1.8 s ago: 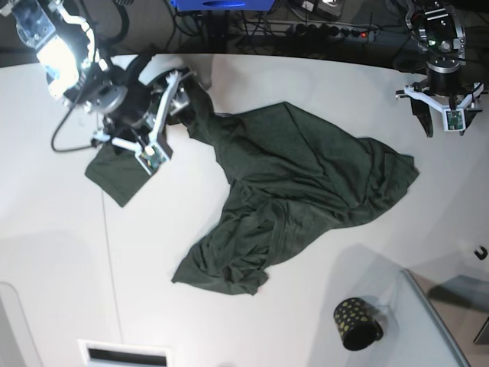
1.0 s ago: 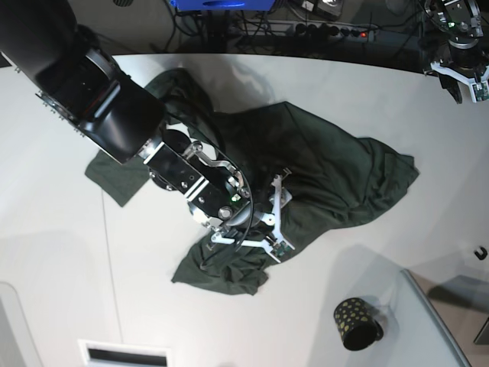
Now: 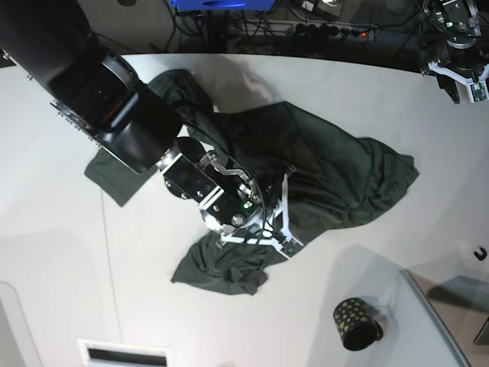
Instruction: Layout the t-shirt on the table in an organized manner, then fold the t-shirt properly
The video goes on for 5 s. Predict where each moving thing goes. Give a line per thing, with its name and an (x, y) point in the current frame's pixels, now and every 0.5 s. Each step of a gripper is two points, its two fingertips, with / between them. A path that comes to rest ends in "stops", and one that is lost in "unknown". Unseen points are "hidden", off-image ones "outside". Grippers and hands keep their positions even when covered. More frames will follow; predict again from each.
dark green t-shirt: (264, 182) (247, 185) (231, 187) (206, 191) (206, 191) (206, 191) (199, 192) (202, 198) (199, 195) (196, 190) (193, 187)
robot's left gripper: (483, 94)/(459, 99) (484, 101)/(459, 107) (460, 114)/(434, 117) (448, 120)/(422, 122) (450, 121)/(424, 123) stops
robot's right gripper: (276, 210)/(276, 211) (240, 245)/(239, 246) (69, 280)/(68, 280) (51, 242)/(26, 245) (108, 164)/(78, 164) (79, 130)/(78, 130) (9, 155)/(8, 155) outside outside outside outside

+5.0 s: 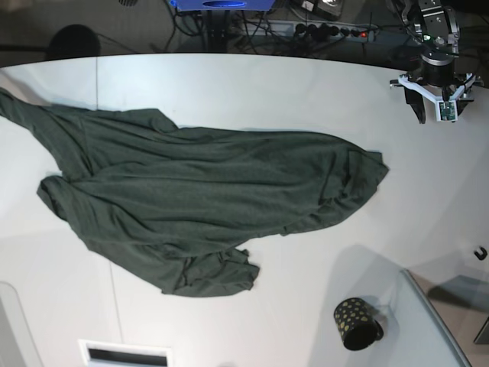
dark green t-shirt: (193, 187) (193, 187) (193, 187) (194, 187) (197, 189) (200, 191) (196, 192) (181, 189) (171, 188) stops
robot's left gripper: (451, 118)/(425, 120) (451, 122)/(425, 124) (452, 118)/(425, 120) (448, 117)/(421, 119) (446, 112)/(420, 114) (446, 110)/(420, 112) (444, 110)/(418, 112) (440, 107)/(414, 108) (469, 94)/(445, 98) (461, 88)/(461, 88) (460, 83)/(459, 83)
robot's right gripper: outside outside outside (30, 233)/(29, 233) (249, 230)/(245, 233) (81, 208)/(53, 211) (68, 188)/(48, 186) (26, 180)/(22, 179) (193, 146)/(168, 174) (295, 166)/(275, 193) (317, 167)/(302, 182)

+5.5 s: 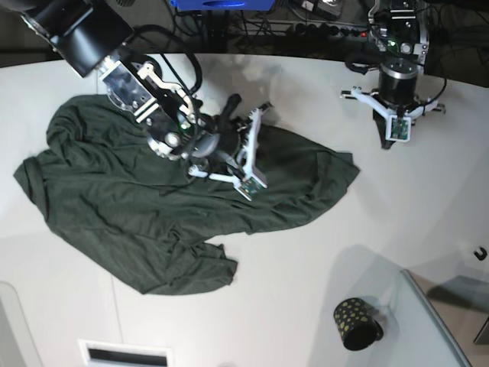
robot's left gripper: (387, 144)/(387, 144) (344, 182)/(326, 176) (334, 171)/(319, 166) (356, 185)/(355, 185) (364, 241)/(363, 241) (352, 280)/(351, 280) (341, 283)/(311, 281) (364, 217)/(328, 214) (377, 126)/(373, 125) (386, 118)/(385, 118) (388, 115)/(388, 115)
robot's right gripper: (268, 156)/(268, 156) (214, 149)/(213, 150) (215, 152)/(214, 152) (214, 152)/(213, 152) (216, 149)/(215, 150) (229, 142)/(225, 145) (230, 129)/(209, 154) (232, 134)/(215, 158) (237, 143)/(236, 144) (180, 199)/(179, 200) (233, 159)/(220, 178)

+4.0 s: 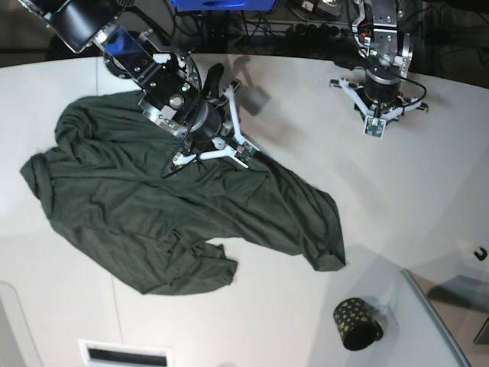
dark green t-shirt: (173, 195) (173, 195) (173, 194) (173, 194) (178, 189) (187, 175) (193, 167) (193, 167) (195, 167) (186, 180) (191, 177)
robot's left gripper: (377, 126)/(373, 125) (386, 118)/(385, 118) (388, 115)/(388, 115) (418, 99)/(417, 98) (415, 99)/(415, 99) (417, 102)/(416, 102) (388, 137)/(388, 137) (323, 134)/(323, 134) (372, 125)/(372, 125) (375, 130)/(375, 130) (338, 136)/(338, 136)
robot's right gripper: (237, 143)/(236, 144) (180, 199)/(179, 200) (233, 159)/(220, 178) (292, 154)/(281, 172) (280, 163)/(279, 164) (345, 98)/(343, 109) (236, 199)/(220, 217) (177, 185)/(160, 196) (154, 220)/(137, 228) (143, 214)/(124, 223) (179, 211)/(149, 225)

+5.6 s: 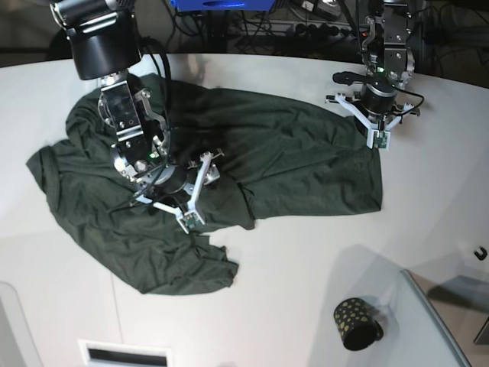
dark green t-shirt: (196, 174) (196, 174) (196, 174) (195, 174) (194, 172) (193, 171) (194, 172) (200, 176) (220, 173) stops
robot's left gripper: (363, 135)/(363, 135) (363, 135)/(363, 135) (369, 134)/(368, 134) (372, 149)/(372, 149) (394, 146)/(394, 146) (383, 154)/(383, 154) (336, 150)/(336, 150) (355, 149)/(354, 149) (363, 164)/(363, 163) (421, 118)/(421, 118) (419, 115)/(419, 115)
robot's right gripper: (217, 191)/(188, 206) (224, 183)/(223, 184) (97, 195)/(96, 195) outside outside (32, 184)/(12, 186) (65, 172)/(65, 172) (30, 176)/(30, 176) (92, 133)/(82, 138) (125, 93)/(101, 97) (145, 98)/(126, 95)

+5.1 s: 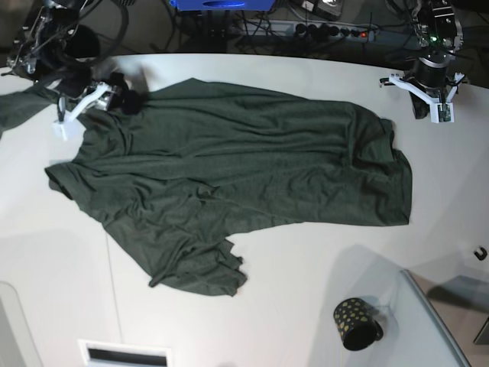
dark green t-shirt: (220, 173) (220, 173) (219, 169) (218, 165) (216, 164) (215, 164) (213, 164) stops
robot's left gripper: (419, 115)/(419, 115) (419, 111)/(418, 111) (395, 90)/(395, 90) (388, 89)/(367, 92) (386, 100)/(360, 105) (375, 102)/(374, 102) (367, 153)/(366, 154) (325, 184)/(324, 184) (335, 193)/(303, 204) (350, 136)/(343, 138) (354, 146)/(333, 152)
robot's right gripper: (138, 109)/(119, 103) (129, 114)/(119, 110) (110, 82)/(109, 82) (105, 91)/(104, 91) (105, 91)/(104, 91) (105, 92)/(104, 92) (127, 106)/(126, 106) (130, 99)/(128, 99) (130, 99)/(129, 99) (124, 100)/(123, 100) (124, 99)/(123, 99)

